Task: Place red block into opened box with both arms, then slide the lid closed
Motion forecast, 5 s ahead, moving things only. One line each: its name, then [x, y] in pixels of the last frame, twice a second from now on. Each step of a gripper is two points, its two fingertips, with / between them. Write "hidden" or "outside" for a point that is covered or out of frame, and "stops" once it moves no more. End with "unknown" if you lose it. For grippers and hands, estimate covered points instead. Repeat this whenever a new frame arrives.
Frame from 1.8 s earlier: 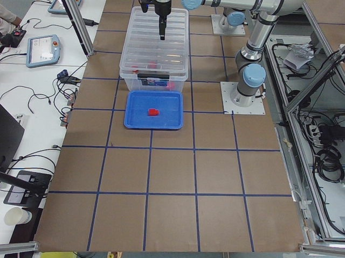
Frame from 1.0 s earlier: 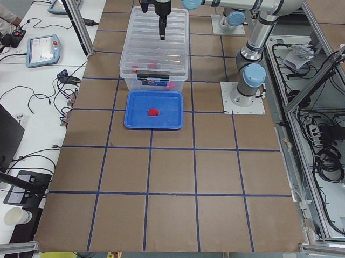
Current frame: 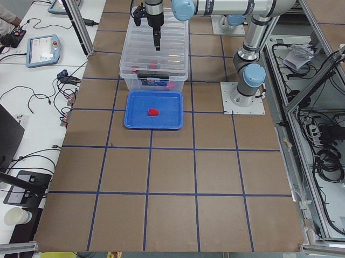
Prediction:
red block: [154, 112] [154, 112] [154, 112] [154, 112] [154, 112] [153, 111] [152, 105] [151, 100] [152, 83] [155, 57] [155, 63]
clear ribbed plastic lid: [156, 40] [156, 40] [156, 39] [156, 38] [157, 34] [158, 30] [158, 27] [158, 23] stops
robot's left gripper: [159, 49]/[159, 38] [153, 75]/[152, 62] [149, 102]/[149, 88] [149, 113]/[149, 100] [153, 116]/[152, 103] [154, 118]/[153, 106] [151, 117]/[151, 110] [149, 108]/[149, 103] [146, 81]/[146, 76] [152, 61]/[151, 56] [152, 65]/[152, 61]
robot's right gripper: [168, 0]/outside [160, 9]/[163, 2] [158, 13]/[160, 6] [158, 12]/[160, 5] [158, 10]/[160, 2] [158, 6]/outside [158, 3]/outside outside outside outside outside

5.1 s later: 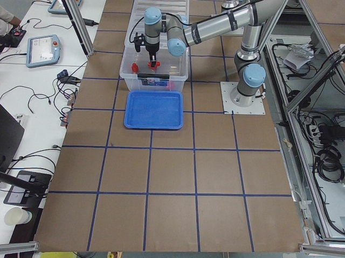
red block: [155, 64] [155, 67] [155, 71] [155, 74] hidden hidden hidden hidden hidden hidden hidden
robot's left gripper: [153, 67]/[152, 62] [153, 71]/[152, 67] [152, 74]/[153, 70] [154, 78]/[154, 74] [155, 80]/[155, 76] [156, 82]/[156, 77] [149, 76]/[150, 67] [149, 62]/[150, 51] [155, 43]/[156, 32] [158, 38]/[159, 27] [161, 39]/[162, 28]

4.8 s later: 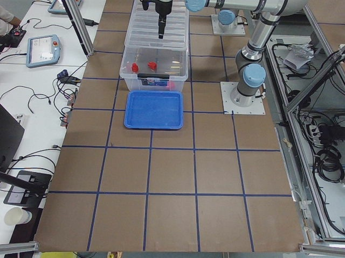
clear ribbed plastic lid: [158, 21] [158, 25] [158, 29] [157, 33] [157, 37] [157, 39] stops
robot's right gripper: outside outside [159, 1]/outside [158, 6]/outside [158, 9]/[159, 1] [158, 10]/[159, 4] [156, 9]/[157, 2] outside outside outside outside

